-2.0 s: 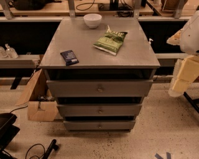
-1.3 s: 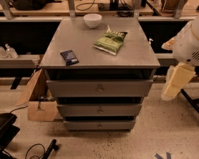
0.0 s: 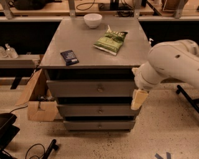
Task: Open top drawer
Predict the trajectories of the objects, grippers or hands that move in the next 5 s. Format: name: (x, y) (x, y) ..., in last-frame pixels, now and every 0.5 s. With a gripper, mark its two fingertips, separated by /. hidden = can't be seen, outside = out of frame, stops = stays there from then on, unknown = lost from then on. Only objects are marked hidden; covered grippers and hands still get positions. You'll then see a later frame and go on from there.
grey top drawer: (100, 85) (100, 85) (100, 85) (100, 85) (100, 85) (100, 86) (99, 87) (100, 88) (100, 89) (100, 89) (100, 90)
white gripper with yellow fingers: (134, 108)/(133, 70) (131, 108)/(129, 72) (131, 107)/(128, 73) (131, 105)/(128, 73) (128, 103)/(127, 73) (127, 99)/(127, 81) (127, 98)/(127, 89) (128, 97)/(128, 89) (128, 97)/(128, 90) (129, 97)/(129, 90) (128, 99)/(129, 90)

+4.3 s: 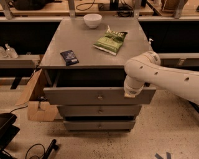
grey top drawer: (100, 89) (100, 90) (100, 91) (100, 92) (100, 92) (100, 92) (100, 92) (100, 92) (100, 94) (100, 97) (100, 99)
white gripper with yellow fingers: (129, 97)/(129, 90) (128, 98)/(129, 90) (128, 100)/(128, 91) (128, 101)/(128, 91) (128, 101)/(128, 91) (126, 107)/(127, 86) (127, 114)/(128, 81) (126, 114)/(127, 84) (126, 113)/(127, 91) (128, 116)/(129, 99) (129, 119)/(130, 107)

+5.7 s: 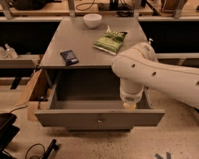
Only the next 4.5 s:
grey top drawer: (100, 99) (100, 99) (100, 99) (100, 99) (100, 102) (100, 107) (100, 113) (100, 113) (100, 115) (100, 117)
white gripper with yellow fingers: (130, 109)/(130, 105) (129, 96)/(129, 92) (127, 95)/(127, 91) (124, 99)/(125, 96) (124, 109)/(125, 106) (125, 122)/(125, 118) (124, 128)/(125, 122) (124, 128)/(125, 122) (123, 135)/(125, 115) (123, 141)/(126, 108)

